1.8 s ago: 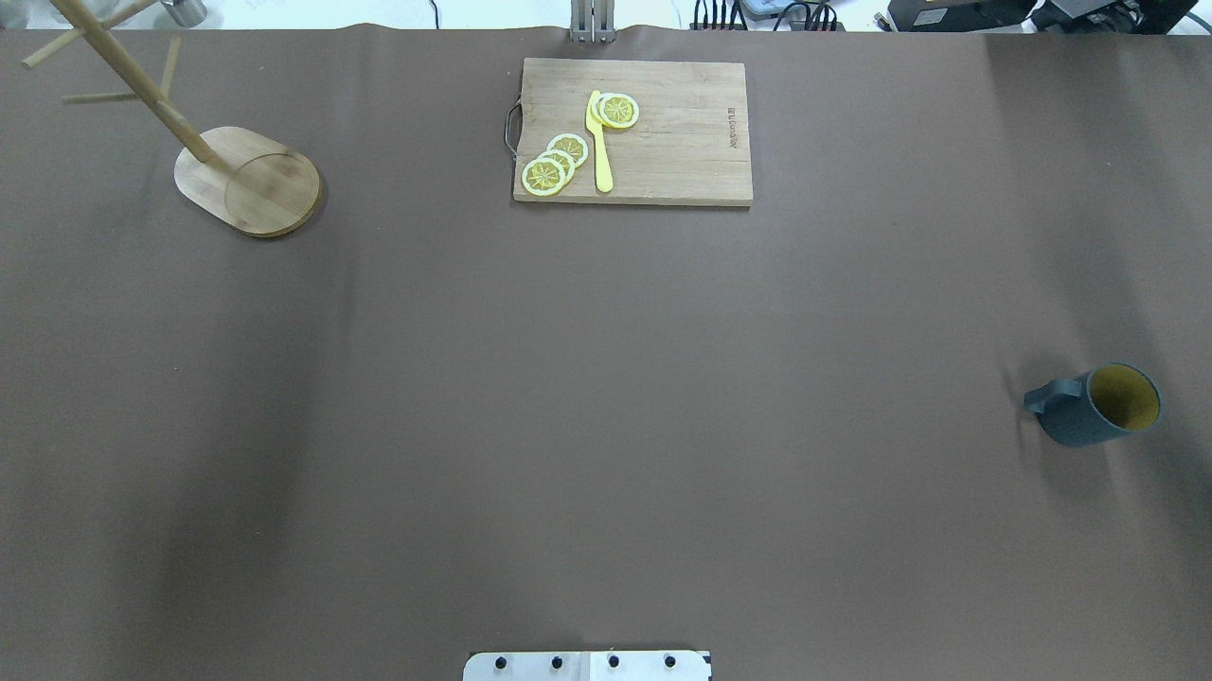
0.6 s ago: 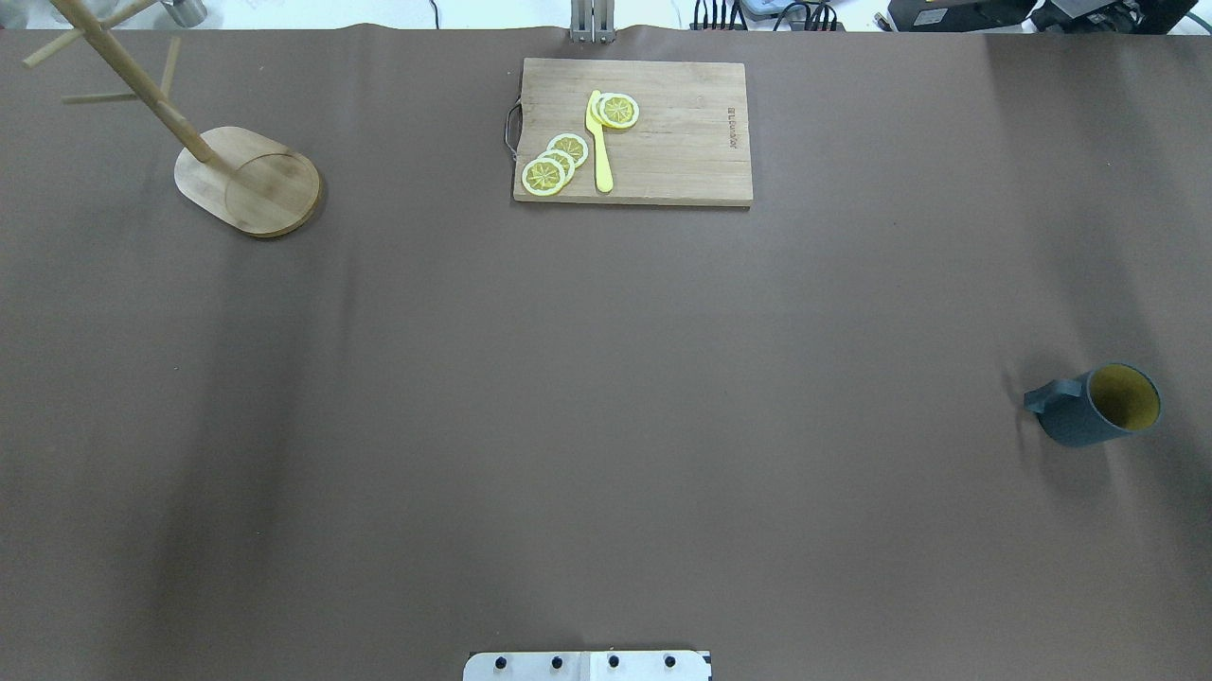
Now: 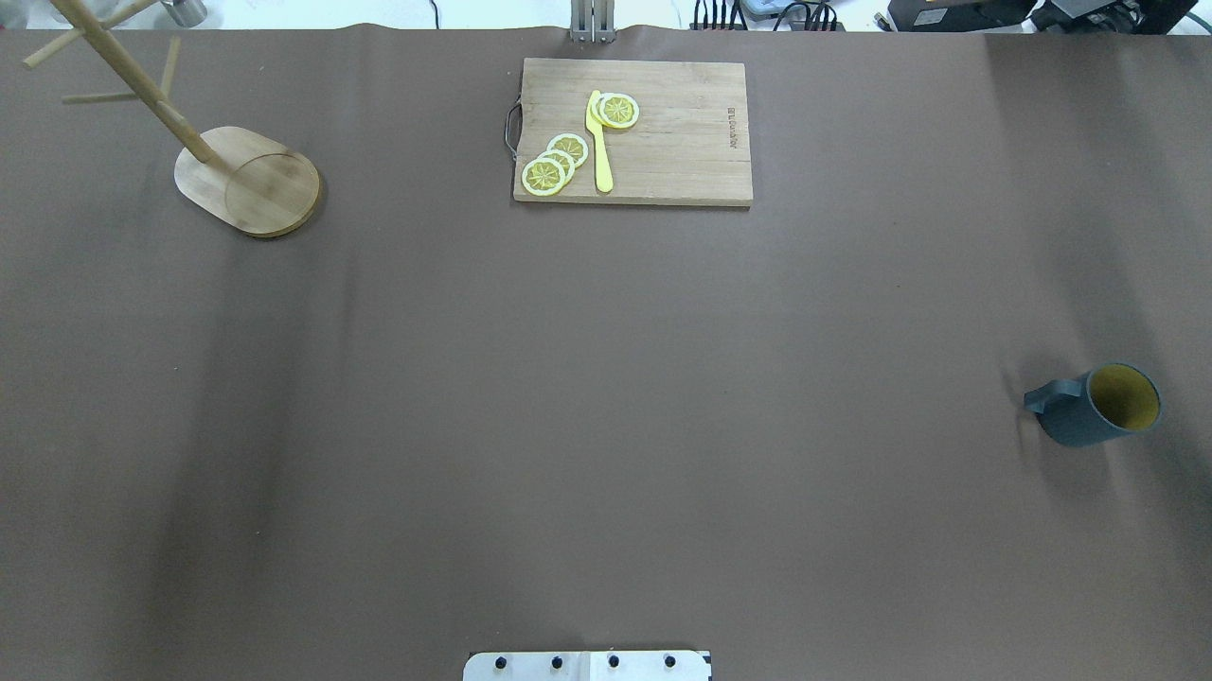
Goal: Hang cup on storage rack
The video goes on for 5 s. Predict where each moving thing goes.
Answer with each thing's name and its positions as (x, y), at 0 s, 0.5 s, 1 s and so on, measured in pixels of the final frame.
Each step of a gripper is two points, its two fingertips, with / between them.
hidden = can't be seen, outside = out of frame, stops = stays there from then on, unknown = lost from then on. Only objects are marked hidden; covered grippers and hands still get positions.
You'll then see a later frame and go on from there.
blue mug with yellow interior: (1096, 405) (1096, 405) (1096, 405) (1096, 405) (1096, 405) (1096, 405) (1096, 405) (1099, 392) (1102, 374) (1109, 339) (1085, 219)
robot's right gripper: outside outside (1180, 213)/outside (1173, 275)/outside (1175, 349)/outside (1128, 379)/(1204, 420) (1115, 394)/(1189, 434) (1117, 402)/(1178, 436) (1130, 417)/(1138, 422) (1157, 362)/(1159, 364) (1138, 226)/(1142, 227)

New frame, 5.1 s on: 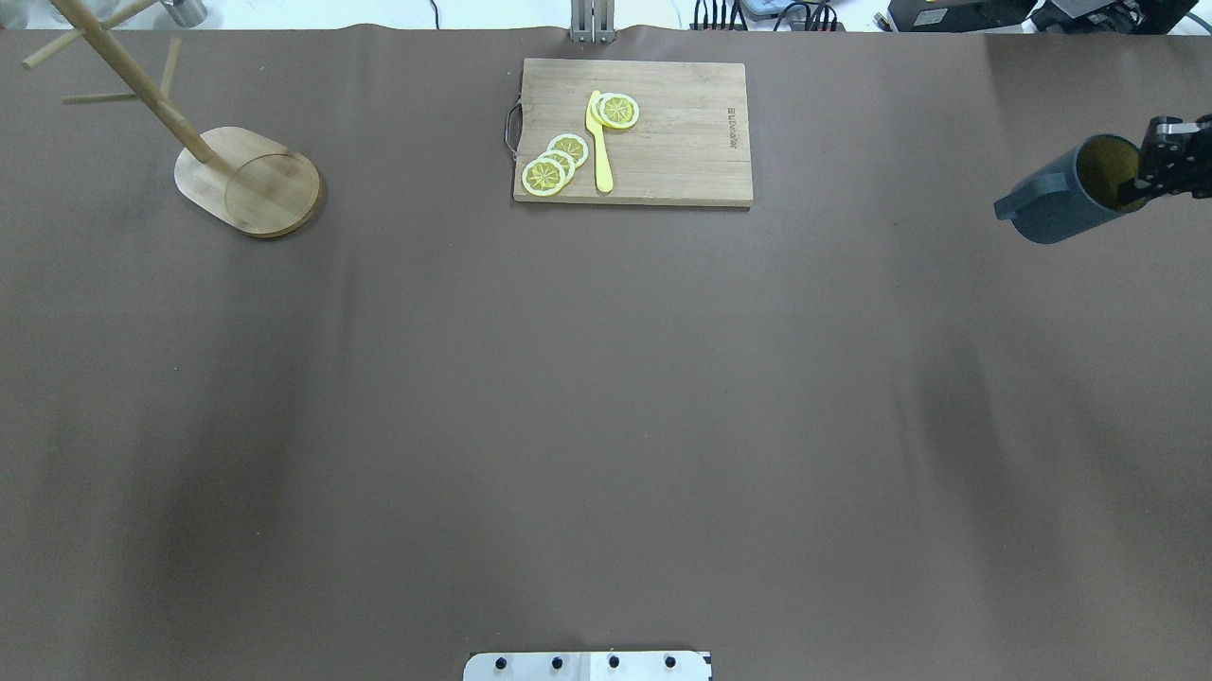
blue mug with yellow interior: (1072, 189) (870, 196) (698, 246) (638, 268) (600, 301) (597, 312) stops
robot's left gripper: outside outside outside outside outside outside outside outside outside (208, 211)/(264, 232) (369, 264)/(419, 295)
robot's right gripper: (1117, 197)/(1120, 198) (921, 186)/(924, 185) (738, 230)/(741, 230) (670, 255)/(673, 254) (637, 290)/(640, 289) (630, 312)/(633, 311) (598, 307)/(631, 307) (577, 283)/(650, 292) (628, 246)/(699, 259) (686, 215)/(754, 229) (750, 193)/(817, 212)

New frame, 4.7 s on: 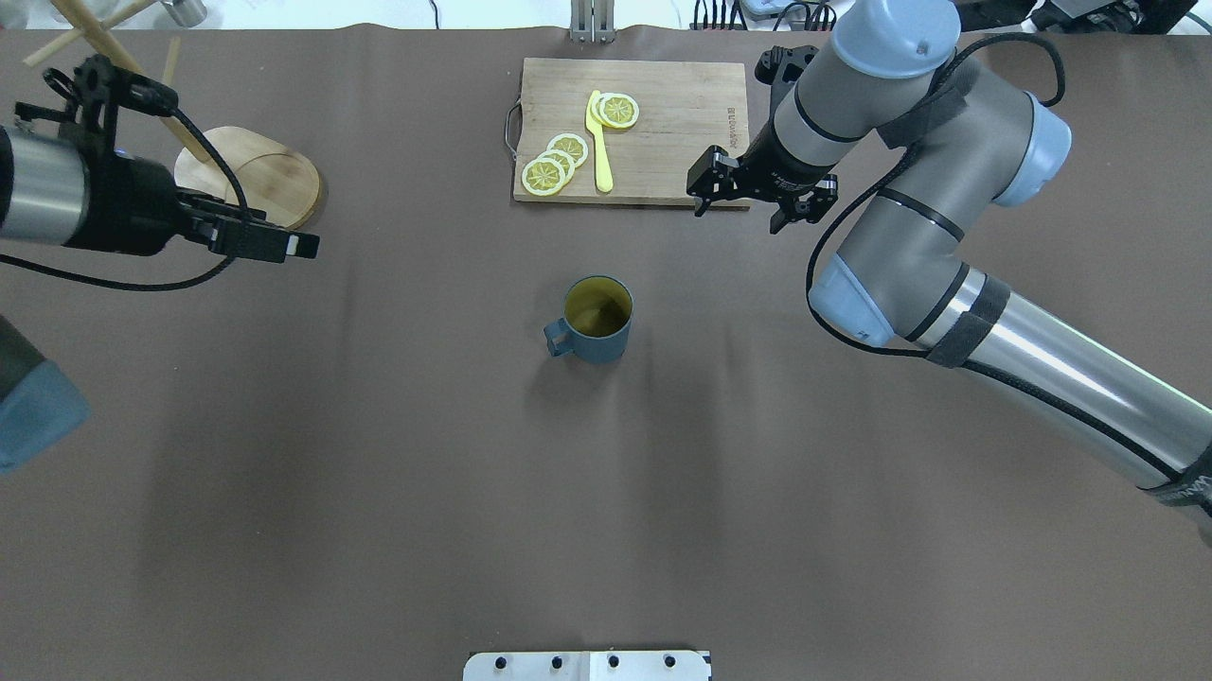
blue mug with yellow interior: (595, 320) (595, 320) (595, 320) (595, 320) (596, 320) (599, 320) (601, 318) (604, 311) (606, 301) (604, 273) (592, 222)
robot's left gripper: (268, 224)/(317, 248) (420, 289)/(471, 323) (493, 331)/(539, 367) (520, 336)/(566, 372) (537, 332)/(581, 366) (555, 334)/(582, 355) (555, 320)/(579, 337) (553, 316)/(576, 332) (566, 318)/(580, 328) (576, 305)/(587, 312) (559, 247)/(570, 251)
robot's right gripper: (702, 210)/(771, 225) (786, 181)/(854, 201) (926, 162)/(994, 178) (1096, 156)/(1170, 161) (1186, 166)/outside (1210, 178)/outside outside outside outside outside outside

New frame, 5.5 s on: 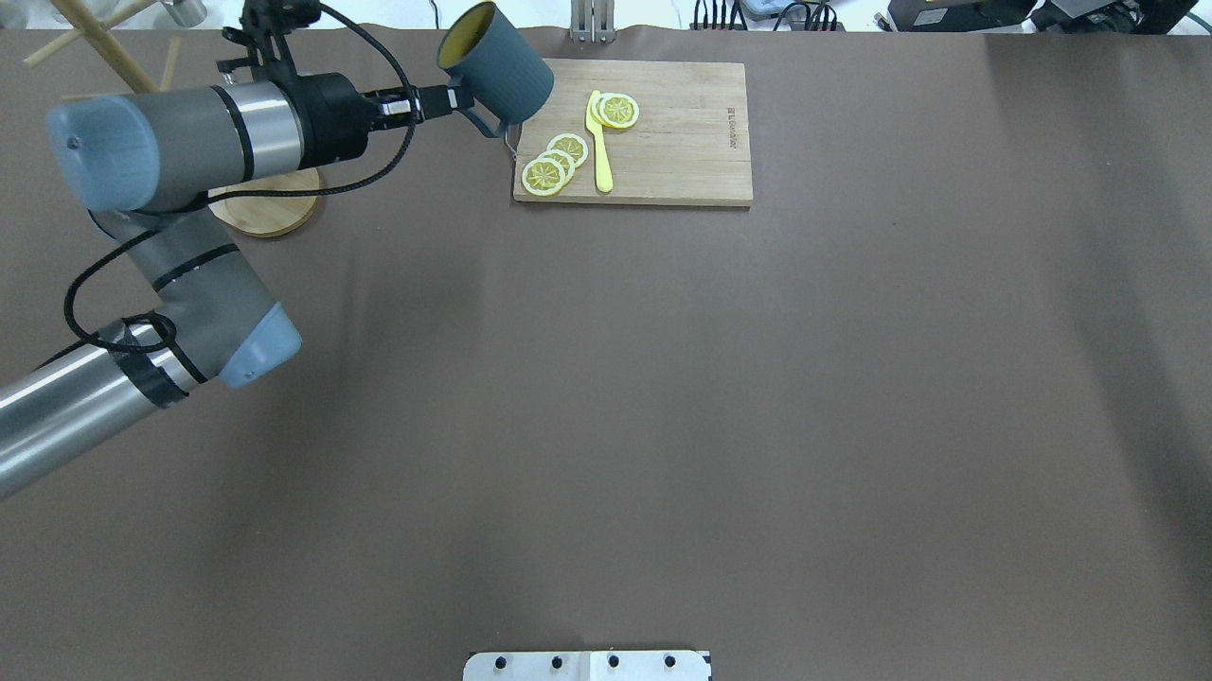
blue mug with yellow interior: (496, 66) (415, 45) (335, 25) (288, 15) (255, 9) (227, 5) (216, 9) (194, 8) (182, 10) (170, 19) (160, 26)
robot's left gripper: (459, 97)/(470, 96) (376, 45)/(381, 36) (305, 50)/(302, 37) (237, 27)/(225, 11) (211, 13)/outside (212, 32)/(195, 16) (204, 38)/(188, 22) (182, 34)/(166, 18) (173, 36)/(156, 21) (160, 50)/(143, 35) (154, 56)/(137, 41)

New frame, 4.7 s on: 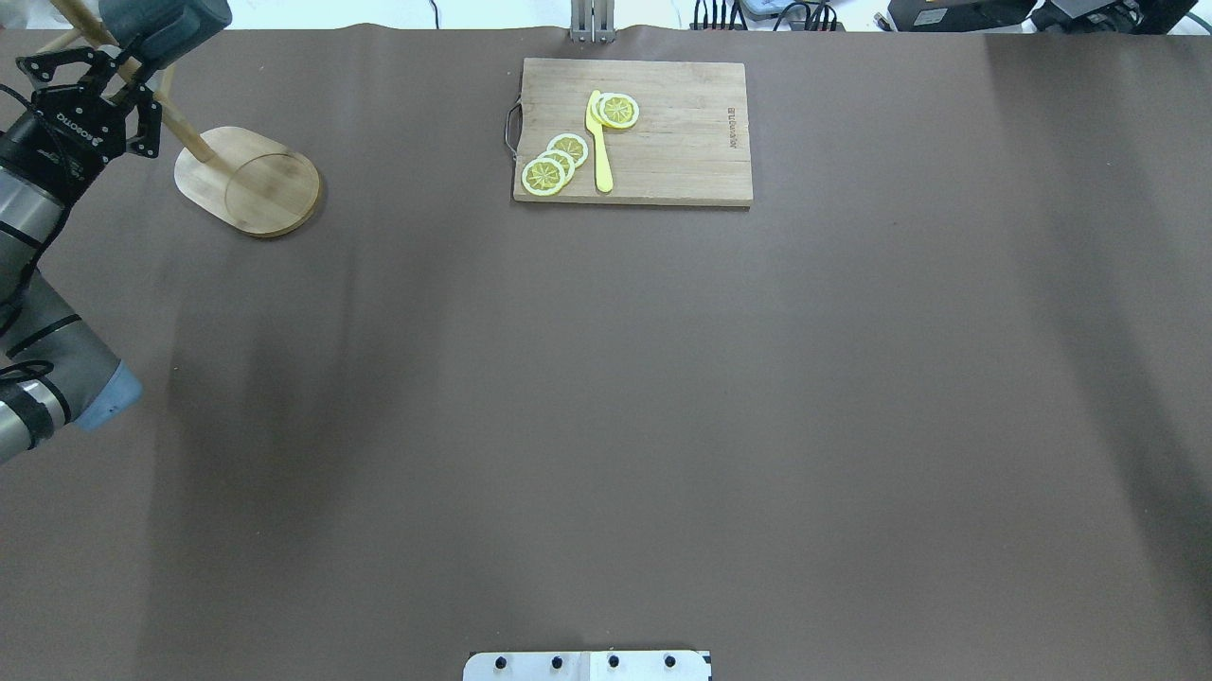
robot's left gripper: (158, 52)/(141, 37) (151, 59)/(134, 45) (146, 63)/(130, 49) (148, 97)/(91, 48) (122, 105)/(37, 39) (36, 121)/outside outside outside outside outside outside

